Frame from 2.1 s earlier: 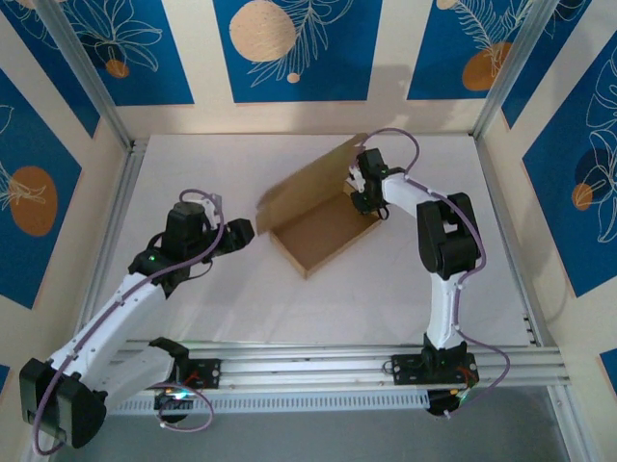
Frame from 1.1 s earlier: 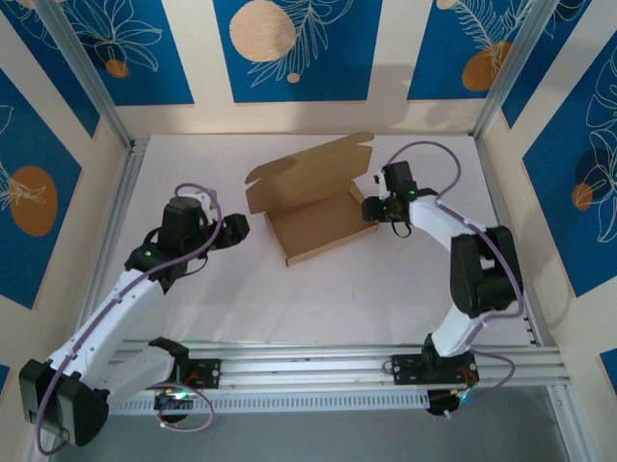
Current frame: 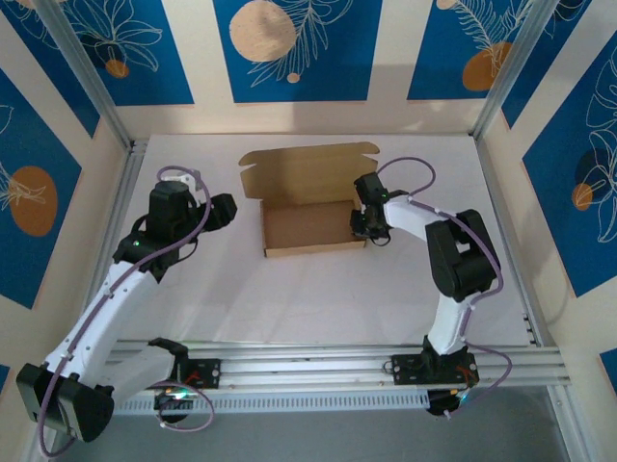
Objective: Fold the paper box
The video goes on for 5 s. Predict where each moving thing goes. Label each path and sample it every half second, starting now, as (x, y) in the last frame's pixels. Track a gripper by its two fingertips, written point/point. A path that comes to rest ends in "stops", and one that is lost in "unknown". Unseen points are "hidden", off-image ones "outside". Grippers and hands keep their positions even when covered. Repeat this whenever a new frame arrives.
robot's left gripper: (206, 207)/(229, 201) (206, 207)/(228, 200) (215, 191)/(239, 188) (235, 164)/(257, 168) (244, 167)/(260, 170) (248, 168)/(250, 168) (247, 172)/(247, 172) (248, 177)/(248, 177) stops
robot's right gripper: (358, 231)/(365, 232) (364, 217)/(380, 224) (365, 173)/(394, 176) (358, 169)/(385, 167) (346, 172)/(366, 169) (349, 177)/(357, 176) (354, 179)/(355, 179) (341, 175)/(350, 179) (336, 171)/(346, 178) (343, 166)/(358, 169) (341, 172)/(351, 173)

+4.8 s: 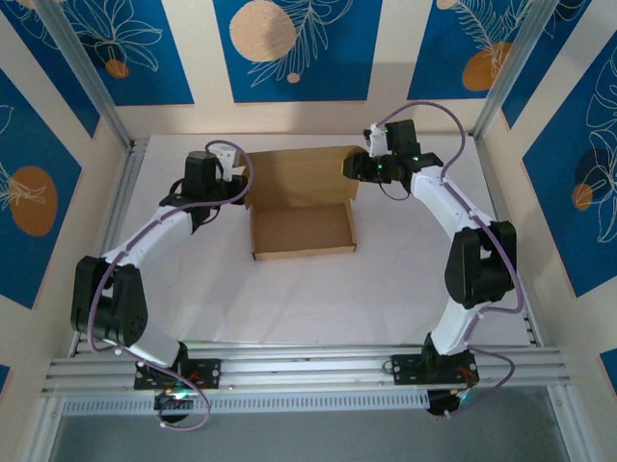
brown cardboard box: (301, 202) (300, 209) (300, 215) (297, 207) (297, 208) (298, 218) (297, 222) (294, 220) (296, 219) (299, 218) (302, 218)
robot's left gripper: (247, 182)/(247, 182) (246, 183)/(249, 182) (247, 194)/(252, 192) (246, 188)/(250, 187) (245, 192)/(249, 191) (247, 204)/(252, 203) (245, 219)/(250, 218) (242, 225)/(246, 224) (245, 223)/(249, 222) (250, 221)/(255, 221) (252, 226)/(259, 226)
robot's right gripper: (343, 169)/(354, 170) (345, 177)/(349, 178) (347, 189)/(351, 191) (345, 185)/(350, 187) (342, 183)/(347, 185) (342, 197)/(348, 199) (343, 217)/(349, 219) (341, 219)/(360, 223) (346, 232)/(362, 235) (375, 198)/(386, 202) (325, 183)/(335, 188)

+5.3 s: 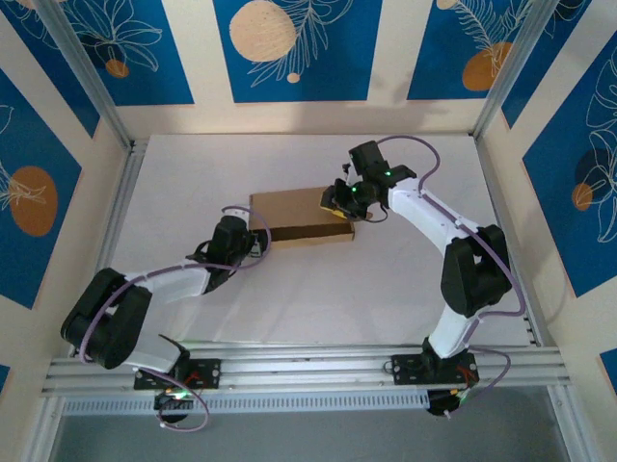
robot's left gripper: (249, 231)/(265, 231) (249, 238)/(269, 239) (249, 244)/(268, 244) (258, 211)/(274, 210) (278, 217)/(288, 216) (277, 221)/(286, 220) (276, 221)/(285, 219) (262, 198)/(276, 197) (256, 213)/(267, 209) (256, 212)/(258, 211) (255, 211)/(255, 211)
robot's right gripper: (322, 206)/(331, 211) (324, 212)/(333, 216) (327, 227)/(335, 231) (328, 228)/(335, 231) (331, 228)/(337, 231) (358, 225)/(371, 230) (373, 237)/(388, 239) (361, 203)/(376, 209) (348, 203)/(364, 211) (348, 202)/(363, 213) (334, 209)/(348, 221)

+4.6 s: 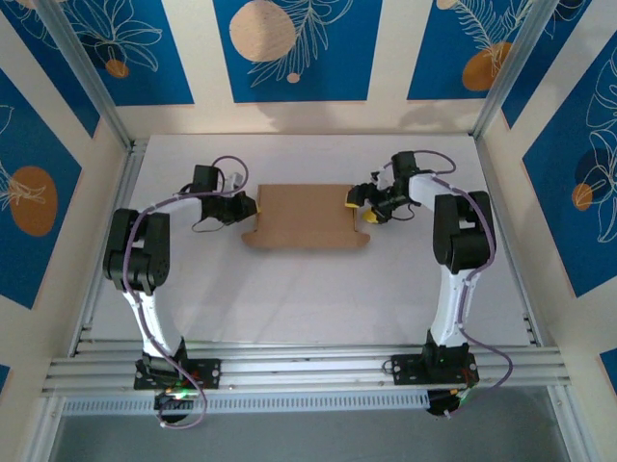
brown cardboard box: (306, 216) (303, 215) (301, 212) (311, 212) (308, 207) (304, 203) (302, 202) (299, 205) (300, 229) (301, 249) (303, 254)
robot's left gripper: (257, 212)/(258, 211) (254, 211)/(254, 211) (249, 213)/(255, 209) (249, 191)/(269, 198) (283, 219)/(293, 253) (289, 214)/(291, 238) (292, 203)/(294, 217) (287, 208)/(289, 221) (289, 224)/(290, 240) (301, 247)/(301, 261) (302, 247)/(302, 262)
robot's right gripper: (345, 205)/(360, 216) (333, 209)/(345, 222) (334, 204)/(339, 216) (346, 209)/(350, 222) (347, 201)/(350, 216) (342, 200)/(344, 215) (342, 198)/(344, 214) (346, 196)/(351, 217) (373, 197)/(387, 206) (362, 223)/(378, 211) (380, 206)/(381, 207)

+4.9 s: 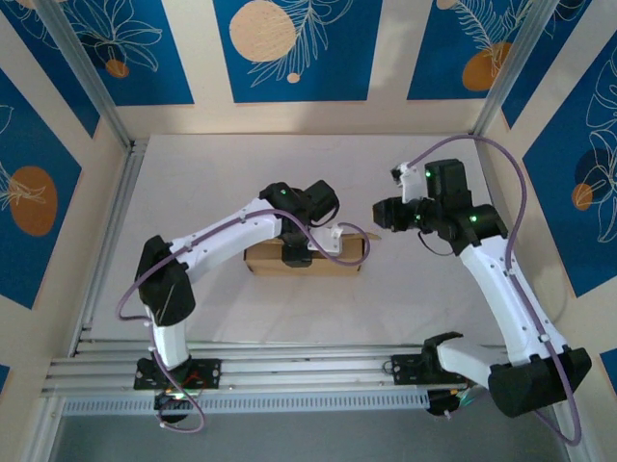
robot's left gripper: (302, 248)/(302, 262) (302, 246)/(302, 263) (302, 246)/(302, 263) (302, 246)/(302, 263) (303, 246)/(303, 263) (303, 246)/(303, 264) (304, 246)/(305, 269) (308, 245)/(309, 269) (306, 245)/(308, 268) (307, 244)/(309, 265) (313, 239)/(315, 262)
robot's right gripper: (374, 211)/(382, 209) (348, 217)/(349, 217) (346, 237)/(347, 237) (346, 241)/(346, 241) (353, 225)/(353, 226) (349, 234)/(350, 234) (351, 240)/(351, 241) (348, 244)/(349, 244) (345, 235)/(350, 239) (363, 200)/(376, 202) (375, 212)/(389, 200)

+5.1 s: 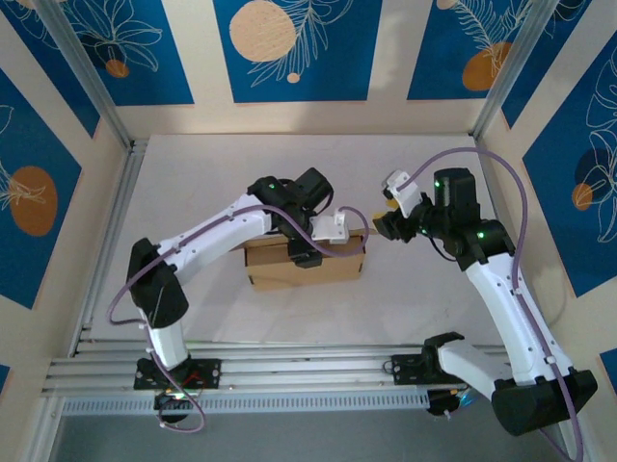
robot's left gripper: (313, 237)/(315, 260) (313, 234)/(316, 250) (313, 233)/(315, 242) (315, 236)/(315, 237) (314, 235)/(315, 236) (311, 238)/(311, 239) (311, 236)/(311, 236) (311, 235)/(311, 236) (313, 237)/(314, 238) (312, 235)/(313, 242) (270, 208)/(281, 228)
robot's right gripper: (374, 216)/(387, 203) (371, 236)/(378, 219) (364, 237)/(366, 231) (365, 236)/(370, 229) (364, 240)/(365, 238) (344, 245)/(351, 238) (357, 228)/(367, 222) (358, 238)/(368, 226) (354, 230)/(359, 213) (345, 232)/(345, 230) (347, 234)/(347, 233)

